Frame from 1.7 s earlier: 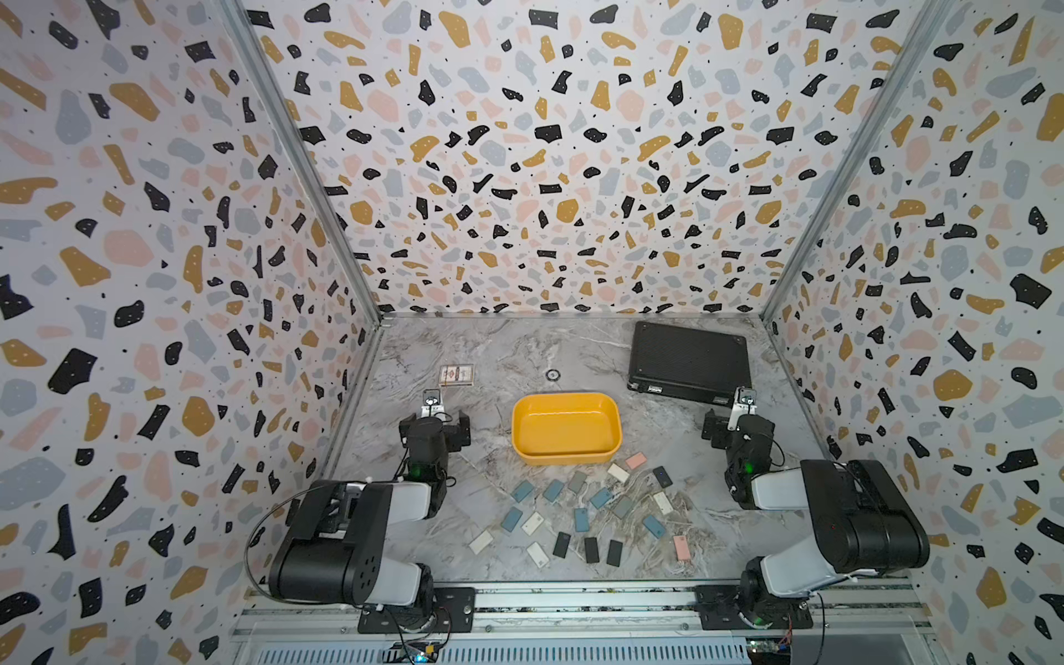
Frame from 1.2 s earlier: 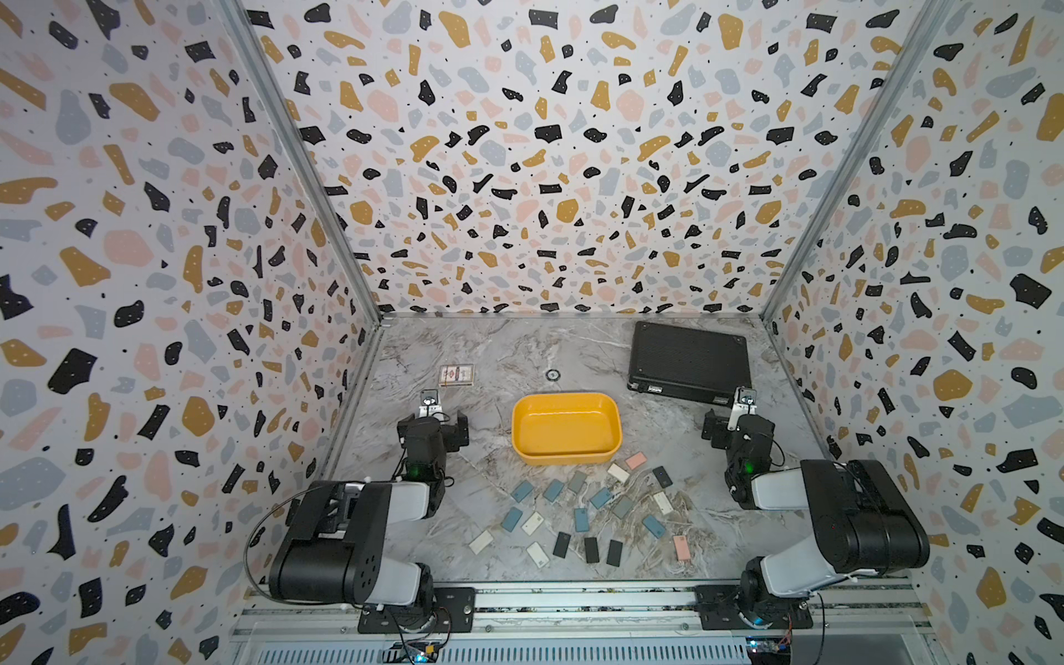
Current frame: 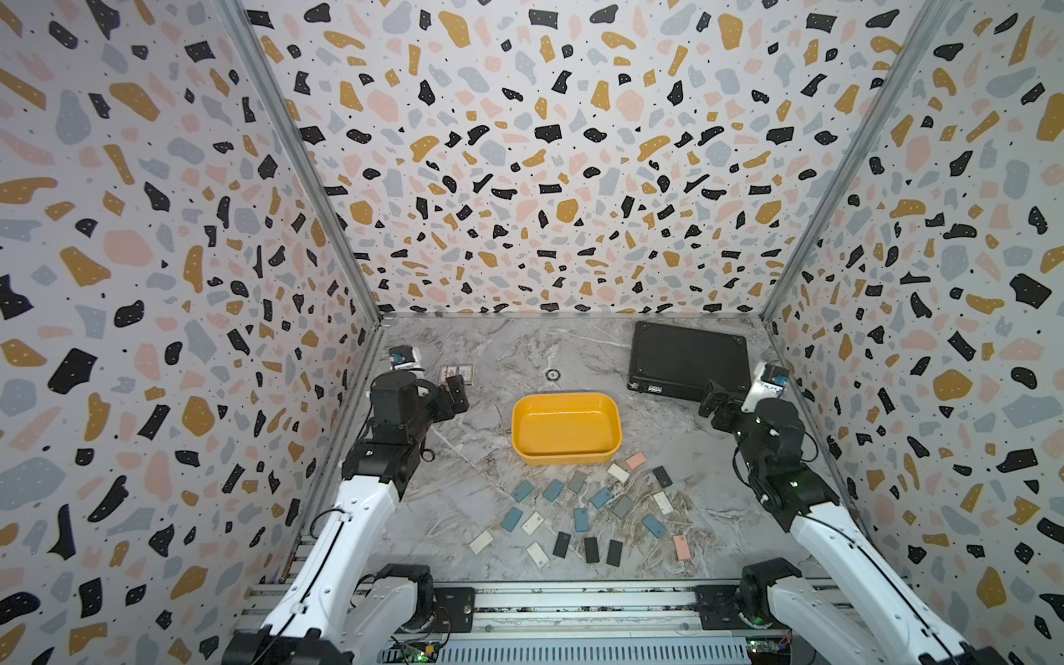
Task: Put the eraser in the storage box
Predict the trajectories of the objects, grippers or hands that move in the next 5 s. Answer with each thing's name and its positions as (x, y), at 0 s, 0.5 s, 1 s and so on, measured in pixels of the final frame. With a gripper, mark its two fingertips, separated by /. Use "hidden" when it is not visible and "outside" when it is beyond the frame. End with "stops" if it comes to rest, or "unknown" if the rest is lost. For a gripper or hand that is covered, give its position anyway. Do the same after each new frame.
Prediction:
left gripper: (401, 384)/(460, 381) (463, 445)/(500, 446) (517, 497)/(534, 502) (517, 494)/(534, 500) (517, 491)/(534, 499) (517, 489)/(532, 499) (517, 487)/(529, 496) (517, 487)/(528, 495) (516, 482)/(528, 490) (521, 456)/(533, 462) (526, 425)/(538, 428)
right gripper: (711, 389)/(702, 414) (702, 410)/(695, 437) (694, 428)/(690, 458) (695, 431)/(692, 461) (697, 434)/(693, 464) (697, 434)/(693, 464) (697, 434)/(693, 464) (697, 434)/(693, 464) (696, 432)/(693, 462) (694, 419)/(691, 449) (689, 408)/(688, 436)

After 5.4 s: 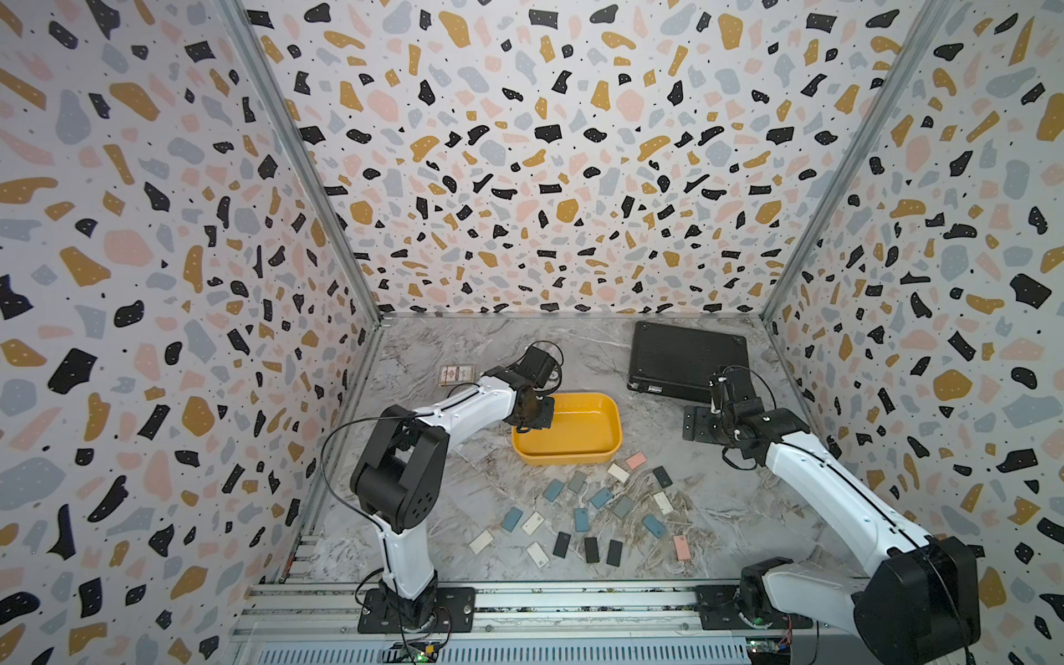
left gripper: (532, 419)/(544, 421) (533, 418)/(545, 420) (533, 418)/(546, 419) (532, 406)/(549, 409) (519, 429)/(538, 434) (501, 491)/(520, 498) (502, 512)/(520, 518) (505, 514)/(521, 521) (507, 515)/(519, 522) (508, 513)/(519, 520) (520, 482)/(532, 487)
right gripper: (685, 409)/(683, 439) (683, 409)/(681, 439) (681, 409)/(678, 439) (679, 409)/(677, 439) (676, 412)/(674, 442) (670, 418)/(669, 448) stops

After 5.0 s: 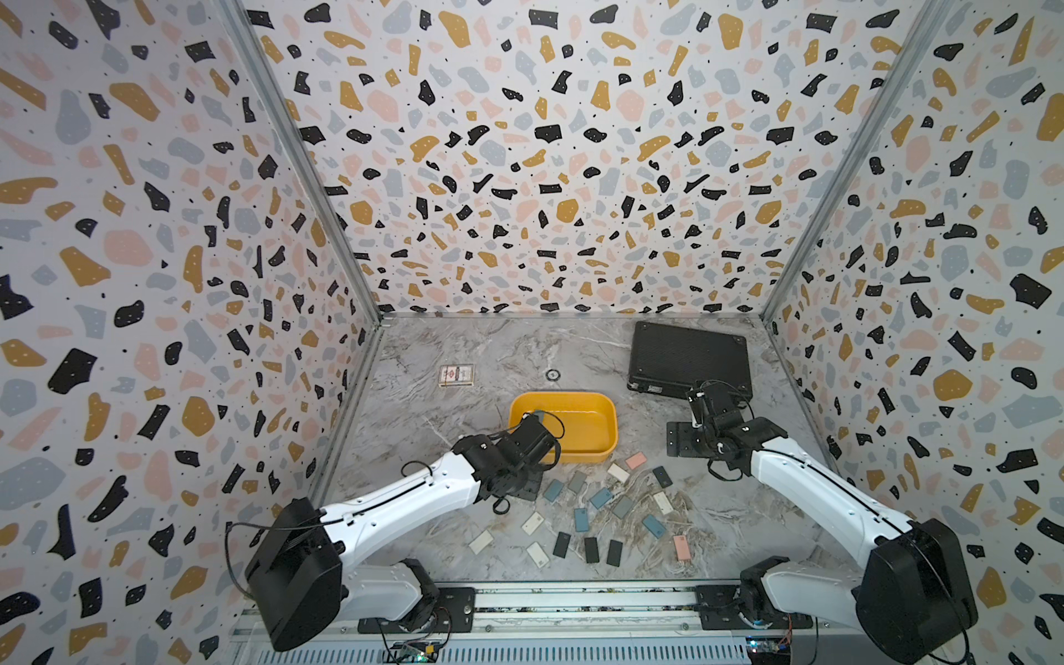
left gripper: (519, 485)/(530, 490) (539, 429)/(550, 432) (546, 420)/(558, 423) (546, 417)/(560, 421) (545, 417)/(562, 421) (545, 396)/(565, 400) (531, 447)/(548, 455) (533, 484)/(549, 493) (541, 493)/(558, 503) stops

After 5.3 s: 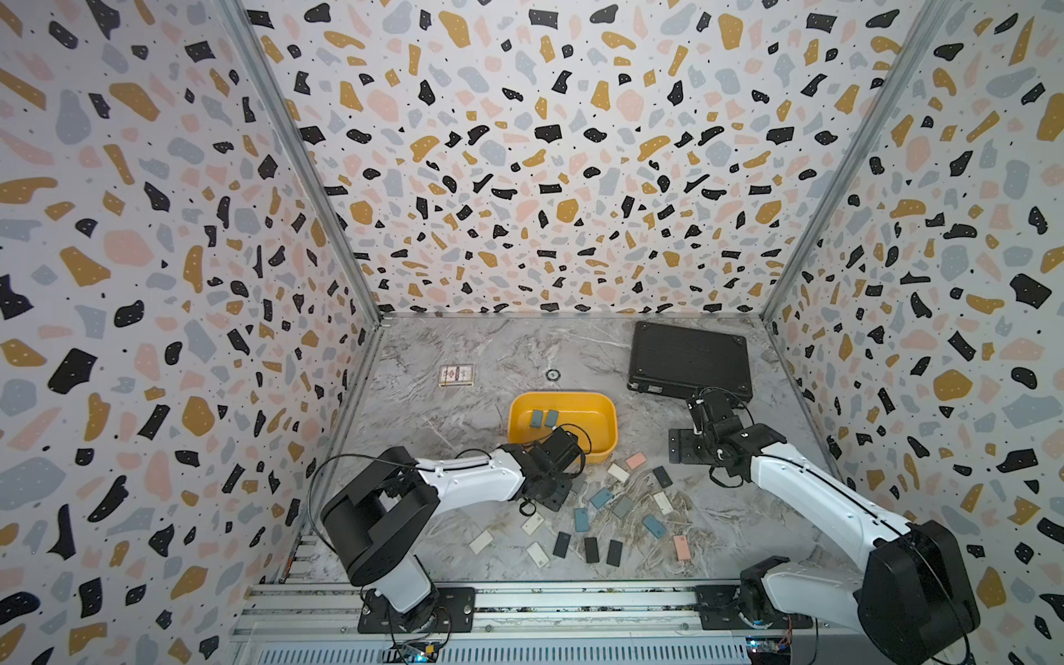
left gripper: (549, 489)/(560, 497) (548, 487)/(560, 495) (547, 486)/(559, 493) (551, 474)/(562, 481) (556, 448)/(570, 453) (550, 456)/(567, 462) (550, 468)/(567, 475) (552, 480)/(570, 487) stops

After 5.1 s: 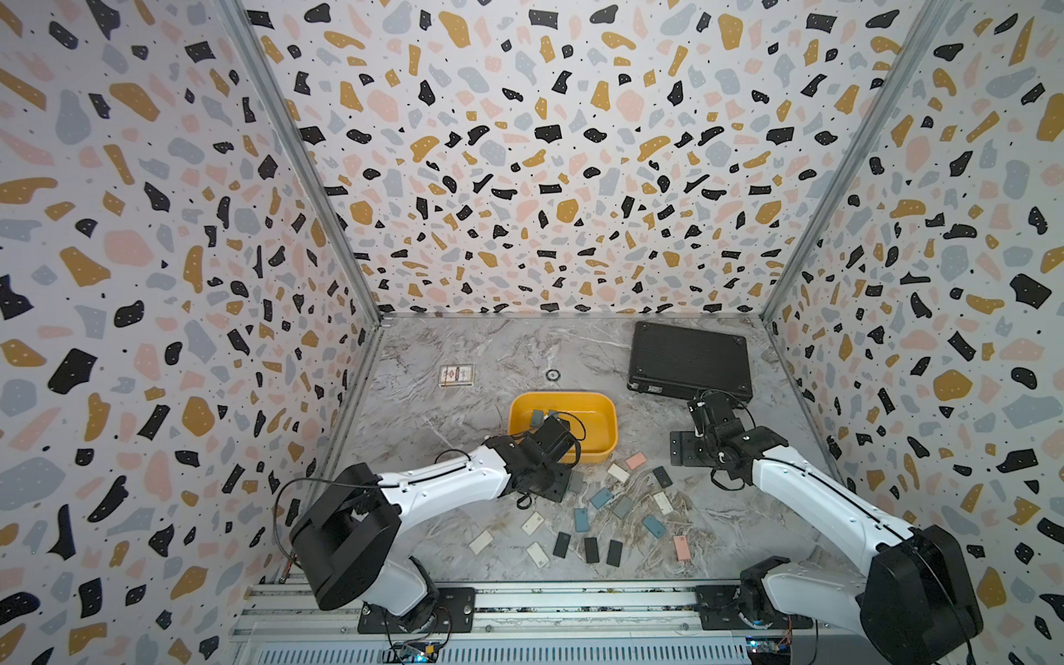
left gripper: (550, 484)/(567, 490) (554, 486)/(569, 492) (556, 487)/(570, 492) (556, 487)/(569, 493) (553, 487)/(567, 494) (553, 487)/(566, 494) (553, 485)/(565, 491) (555, 466)/(567, 473) (568, 429)/(580, 434) (567, 421)/(579, 424) (567, 416)/(578, 419)

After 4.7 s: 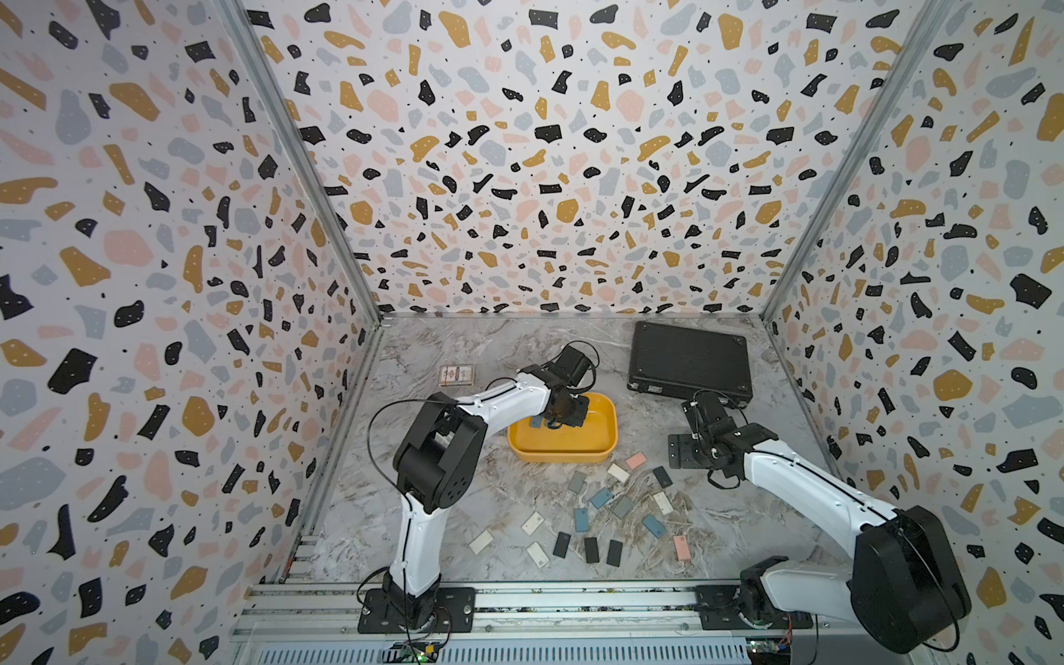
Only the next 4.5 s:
left gripper: (567, 417)/(578, 421) (566, 416)/(578, 419) (564, 416)/(579, 420) (566, 407)/(584, 412) (563, 445)/(581, 452) (564, 482)/(581, 490) (569, 486)/(586, 494) stops

